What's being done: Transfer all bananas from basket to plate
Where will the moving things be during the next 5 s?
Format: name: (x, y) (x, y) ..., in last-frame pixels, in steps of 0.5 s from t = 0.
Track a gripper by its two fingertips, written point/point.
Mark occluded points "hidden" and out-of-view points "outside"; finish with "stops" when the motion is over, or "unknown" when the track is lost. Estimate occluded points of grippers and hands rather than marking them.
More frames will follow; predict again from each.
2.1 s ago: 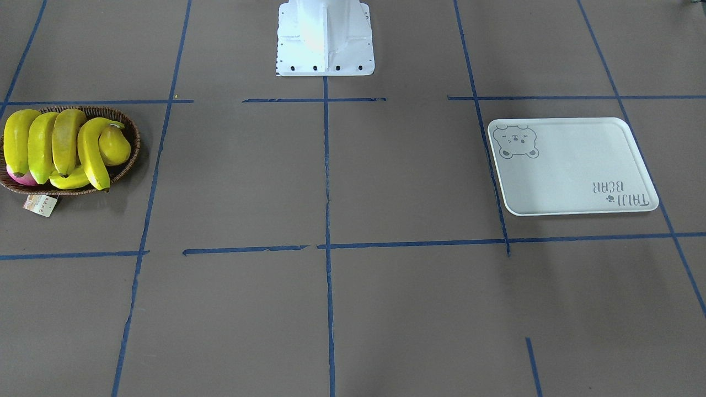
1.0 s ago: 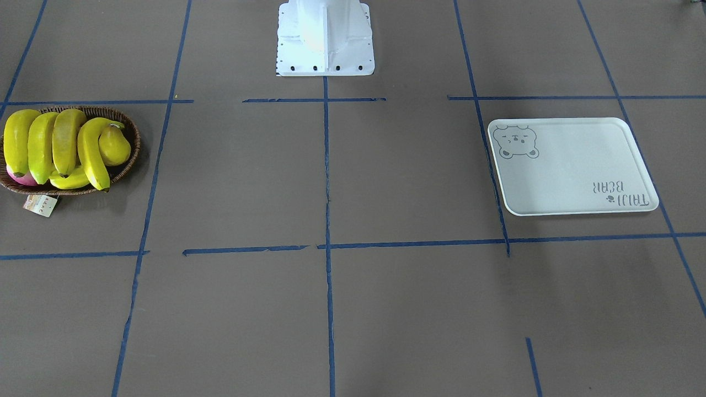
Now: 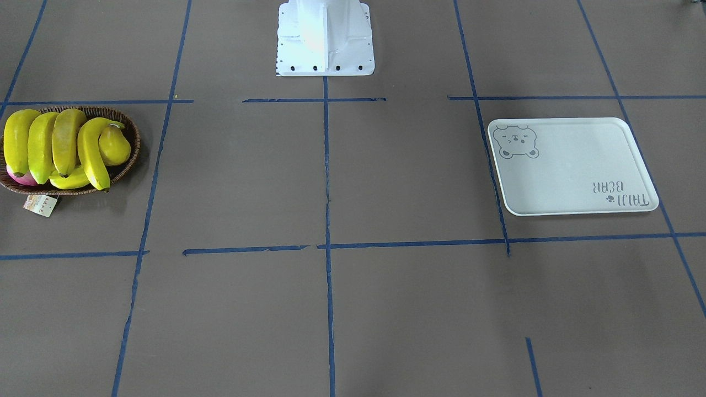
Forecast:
yellow banana: (18, 140) (18, 140) (18, 140) (18, 140) (18, 140) (18, 140) (18, 140) (18, 140) (12, 131) (7, 122) (17, 116)
robot's right gripper: outside outside outside outside (5, 104)/outside (24, 112)/outside (30, 122)/outside (33, 127)/(6, 132) (30, 128)/(13, 131) (9, 123)/outside outside

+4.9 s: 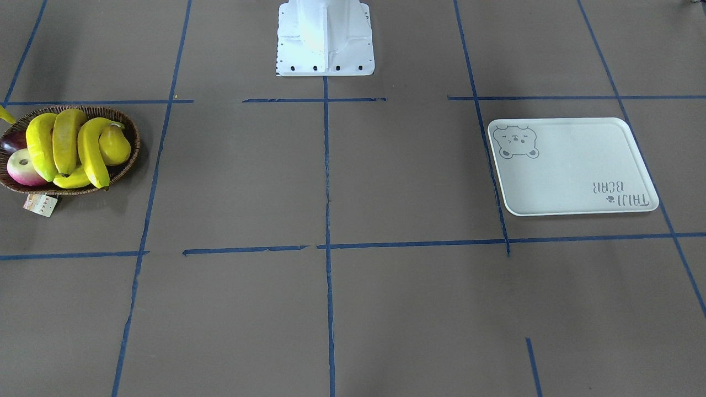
yellow banana: (3, 115) (69, 123) (134, 130) (203, 133) (282, 114) (303, 106) (325, 97) (336, 94) (338, 93) (340, 92) (412, 120)
robot's left gripper: outside outside outside/(678, 141) (606, 176)/(579, 171) (483, 167)/(460, 161) (410, 136)/(385, 130) (370, 117)/(342, 106) (355, 107)/(326, 95) (345, 101)/(322, 90) (340, 102)/(328, 97) (367, 128)/(355, 127)
robot's right gripper: outside outside (118, 132)/(100, 139) (214, 115)/(196, 122) (294, 95)/(277, 103) (326, 80)/(309, 89) (339, 76)/(322, 86) (345, 72)/(328, 82) (346, 72)/(329, 82) (351, 62)/(319, 82) (348, 52)/(311, 77)

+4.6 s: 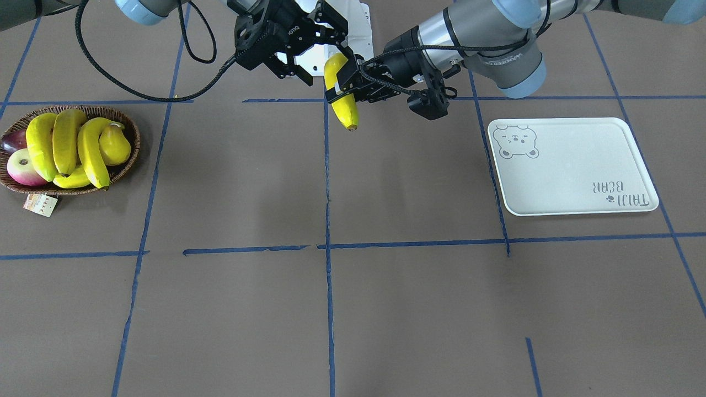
yellow banana: (341, 92) (433, 128) (524, 163) (583, 152) (620, 149) (617, 157) (615, 166) stops
robot's left gripper: (341, 103)/(329, 98) (389, 140)/(377, 140) (523, 174)/(513, 175) (610, 157)/(599, 159) (625, 160)/(614, 163) (626, 167)/(616, 170) (636, 162)/(610, 168) (637, 157)/(610, 162) (638, 153)/(611, 155) stops
robot's right gripper: (351, 59)/(316, 81) (344, 51)/(307, 77) (306, 71)/(270, 92) (278, 92)/(240, 107) (272, 96)/(235, 110) (269, 98)/(232, 111) (247, 109)/(210, 121) (173, 119)/(133, 129) (101, 102)/(58, 111) (78, 102)/(35, 108) (81, 112)/(46, 116)

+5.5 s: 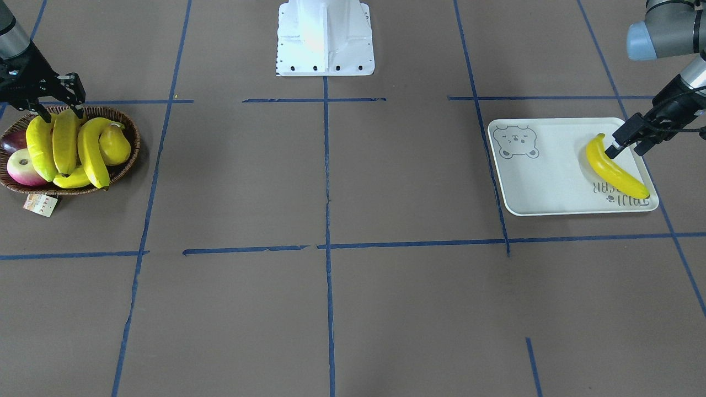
darker yellow banana: (66, 140) (66, 140) (71, 139) (91, 138) (110, 136) (145, 132) (227, 120) (310, 109) (341, 106) (347, 106) (348, 105)
robot's left gripper: (635, 153)/(608, 156) (635, 153)/(608, 156) (635, 154)/(608, 156) (634, 154)/(607, 157) (632, 155)/(606, 157) (620, 167)/(595, 170) (572, 167)/(550, 167) (474, 149)/(453, 145) (394, 121)/(368, 111) (368, 113)/(341, 102) (356, 111)/(331, 101)
robot's right gripper: (82, 116)/(53, 120) (85, 122)/(56, 126) (80, 123)/(62, 126) (62, 104)/(45, 107) (66, 93)/(51, 99) (182, 115)/(167, 122) (288, 99)/(274, 107) (339, 86)/(325, 94) (355, 85)/(341, 93) (359, 83)/(345, 92) (361, 81)/(346, 90)

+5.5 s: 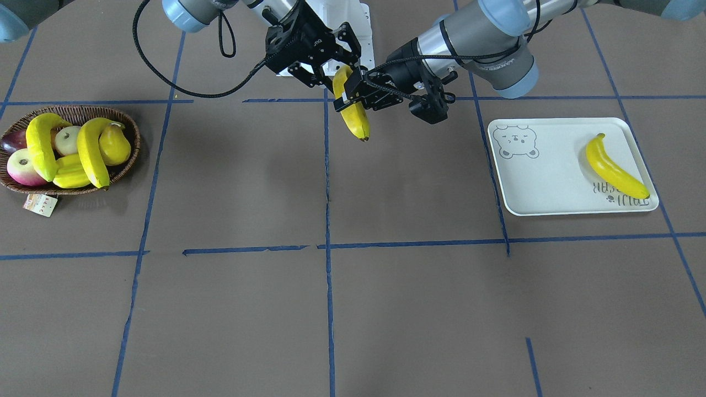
darker yellow banana: (350, 105) (365, 118) (458, 145) (543, 166) (560, 161) (574, 158) (574, 163) stops
robot's left gripper: (346, 111)/(337, 107) (358, 123)/(349, 120) (446, 173)/(436, 174) (545, 176)/(536, 178) (564, 169)/(554, 173) (576, 167)/(566, 170) (582, 167)/(572, 170) (598, 161)/(568, 167) (574, 138)/(543, 142) (550, 130)/(519, 136) (541, 130)/(510, 136)
robot's right gripper: (361, 80)/(343, 91) (367, 66)/(333, 88) (361, 63)/(326, 86) (349, 73)/(314, 94) (346, 75)/(311, 96) (345, 76)/(310, 97) (344, 77)/(309, 98) (321, 87)/(286, 106) (219, 111)/(183, 124) (134, 107)/(94, 119) (50, 108)/(9, 121)

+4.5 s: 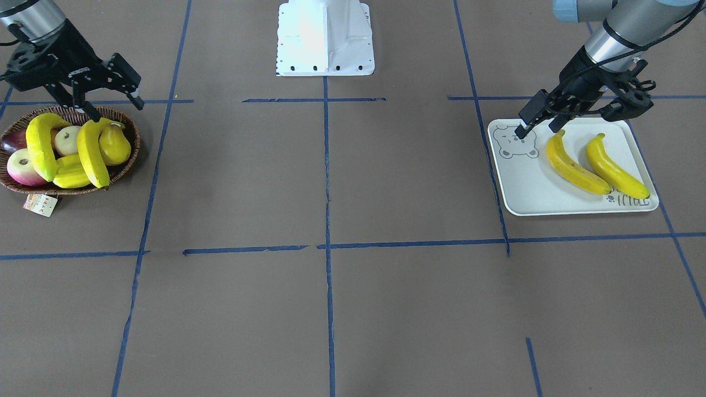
bright yellow banana: (41, 144) (41, 144) (41, 144) (41, 144) (40, 144) (27, 137) (14, 131) (7, 114) (68, 122) (196, 121) (324, 120)
robot's left gripper: (550, 130)/(519, 136) (542, 130)/(511, 136) (532, 130)/(501, 135) (530, 130)/(499, 135) (530, 130)/(499, 135) (530, 129)/(499, 135) (530, 129)/(499, 135) (529, 129)/(498, 134) (515, 129)/(484, 134) (495, 139)/(466, 140) (459, 146)/(434, 141)
robot's right gripper: (138, 108)/(99, 120) (54, 108)/(13, 121) (29, 119)/outside (38, 118)/outside (56, 121)/(19, 135) (59, 125)/(34, 135) (41, 123)/(27, 129) outside (94, 134)/(81, 143) (266, 129)/(252, 136) (340, 101)/(325, 109)

